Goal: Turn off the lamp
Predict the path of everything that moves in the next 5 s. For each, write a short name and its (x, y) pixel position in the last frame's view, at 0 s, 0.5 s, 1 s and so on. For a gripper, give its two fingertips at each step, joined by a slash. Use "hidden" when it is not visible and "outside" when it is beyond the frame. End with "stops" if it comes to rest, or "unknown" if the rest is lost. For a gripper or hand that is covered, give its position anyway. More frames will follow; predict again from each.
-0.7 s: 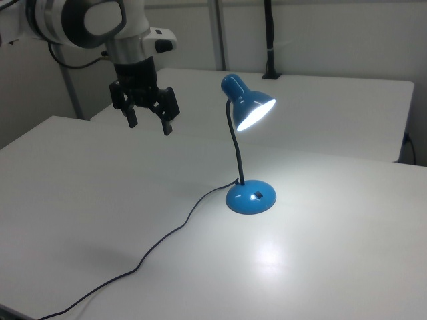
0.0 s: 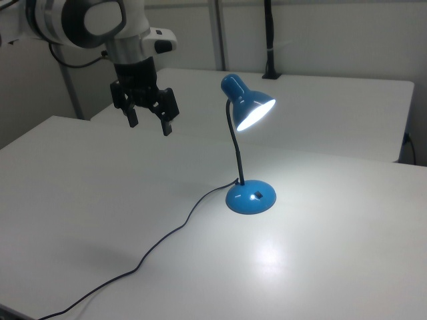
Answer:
gripper: (168, 134)/(138, 126) (187, 140)/(152, 135) (235, 175)/(198, 171) (260, 205)/(253, 203) (262, 204)/(262, 204) (260, 198)/(260, 198) (258, 193)/(258, 192) (257, 192)/(257, 192) (258, 192)/(257, 192) (262, 193)/(262, 193) (262, 195)/(262, 195)

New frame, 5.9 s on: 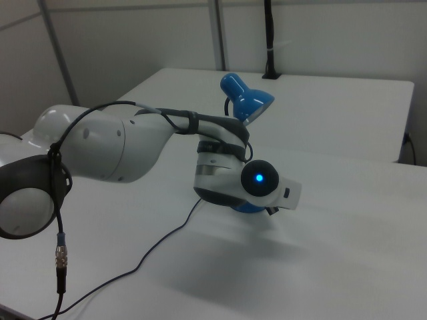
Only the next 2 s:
gripper: (263, 196)/(263, 195) (268, 201)/(267, 201) (259, 231)/(255, 228) (229, 198)/(202, 184) (179, 140)/(147, 128)

